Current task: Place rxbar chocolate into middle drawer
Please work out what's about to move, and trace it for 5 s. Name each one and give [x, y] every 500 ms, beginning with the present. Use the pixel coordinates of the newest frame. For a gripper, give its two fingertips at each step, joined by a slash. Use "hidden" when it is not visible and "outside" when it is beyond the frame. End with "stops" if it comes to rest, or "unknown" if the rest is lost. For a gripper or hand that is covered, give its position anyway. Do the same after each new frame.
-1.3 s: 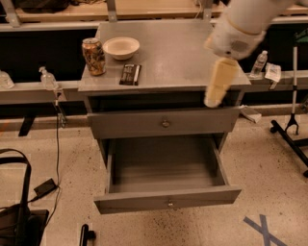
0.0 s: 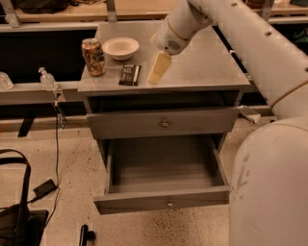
robot gripper with yellow fingers: [151, 85]/[151, 40] [143, 84]/[147, 42] [136, 84]/[143, 44] [130, 84]/[139, 47] [126, 86]/[134, 52] [122, 85]/[127, 61] [121, 83]/[122, 67] stops

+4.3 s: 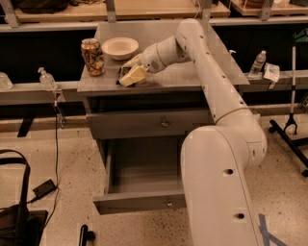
robot gripper with yellow fingers: [121, 83]/[122, 67] [121, 83]/[122, 67] [121, 83]/[122, 67] [121, 83]/[122, 67] [121, 83]/[122, 67] [121, 83]/[122, 67] [121, 83]/[122, 67] [121, 83]/[122, 67] [121, 83]/[125, 63] [123, 89]/[130, 58] [121, 88]/[127, 61]

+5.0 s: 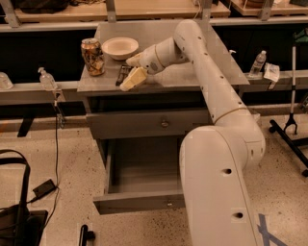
black rxbar chocolate bar: [127, 76] [127, 77] [127, 78] [125, 76] [123, 73] [119, 66] [115, 52] [108, 47] [103, 56] [103, 65] [110, 75]
robot gripper with yellow fingers: [121, 88]/[127, 61] [121, 88]/[124, 63] [119, 87]/[121, 65] [118, 84]/[121, 65] [115, 81]/[120, 62] [111, 74]/[116, 54] [105, 61]/[112, 39] [96, 57]/[108, 30] [89, 65]/[106, 37] [87, 73]/[108, 47] [95, 83]/[117, 58]

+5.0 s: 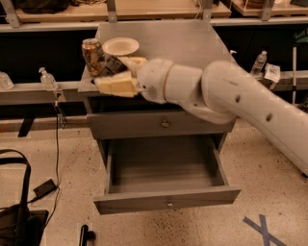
black rxbar chocolate bar: [110, 75] [136, 115] [147, 132] [160, 142] [172, 152] [181, 160] [180, 163] [177, 161] [174, 160] [172, 161] [170, 167]
robot gripper with yellow fingers: [95, 83]/[117, 58] [120, 120]/[141, 100] [131, 135]/[153, 118] [145, 145]/[165, 129] [159, 154]/[178, 141] [168, 161]/[186, 149] [167, 164]/[184, 154] [165, 161]/[181, 153] [162, 157]/[178, 152] [159, 156]/[178, 151] [155, 158]/[182, 149]

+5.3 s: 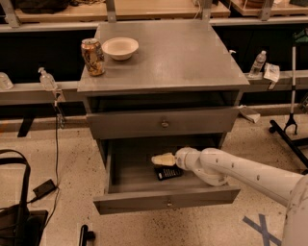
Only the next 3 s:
robot gripper with yellow fingers: [152, 160]/[185, 148] [156, 159]/[192, 147] [164, 158]/[202, 146] [167, 152]/[208, 138] [170, 148]/[210, 126] [174, 142]/[209, 108] [182, 134]/[205, 95]

